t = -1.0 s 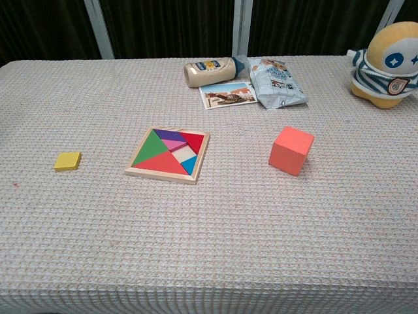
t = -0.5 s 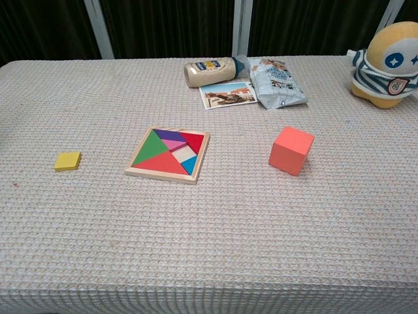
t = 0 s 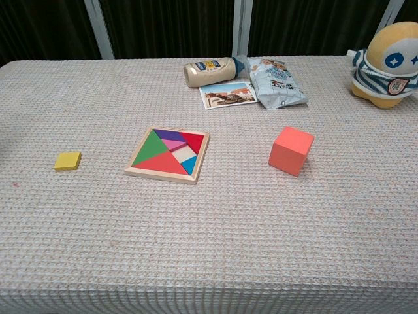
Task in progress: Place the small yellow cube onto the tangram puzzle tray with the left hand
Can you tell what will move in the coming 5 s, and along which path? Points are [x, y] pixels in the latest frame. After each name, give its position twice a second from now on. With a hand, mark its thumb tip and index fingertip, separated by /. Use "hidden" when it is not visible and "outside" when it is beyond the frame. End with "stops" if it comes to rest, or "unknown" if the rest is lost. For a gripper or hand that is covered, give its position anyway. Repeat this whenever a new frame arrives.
small yellow square block: [68, 161] [68, 161] [68, 161] [68, 161] [68, 160] [68, 158] [69, 158] [69, 158] [72, 152] [109, 135] [136, 137]
five-fingered robot hand: outside [9, 181]/[37, 119] [47, 185]/[70, 132] [66, 181]/[80, 140] [63, 173]/[73, 146] [60, 166]/[70, 146] [62, 166]/[72, 148] [66, 167]/[76, 149] [68, 161]/[79, 144] [103, 144]/[116, 128] [128, 143]/[146, 129]

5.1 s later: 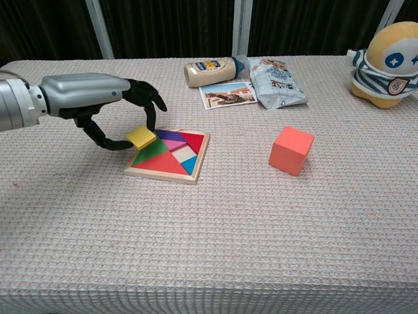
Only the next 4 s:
small yellow square block: [141, 138] [166, 147] [184, 150] [184, 148] [184, 148] [186, 151] [185, 150] [184, 150] [184, 153]
five-fingered robot hand: [133, 144]/[151, 130] [157, 153]/[177, 141] [175, 155]/[195, 145] [174, 153]/[194, 143] [174, 154]/[194, 143] [177, 156]/[197, 145] [177, 155]/[196, 144] [174, 155]/[195, 144] [170, 149]/[209, 127]

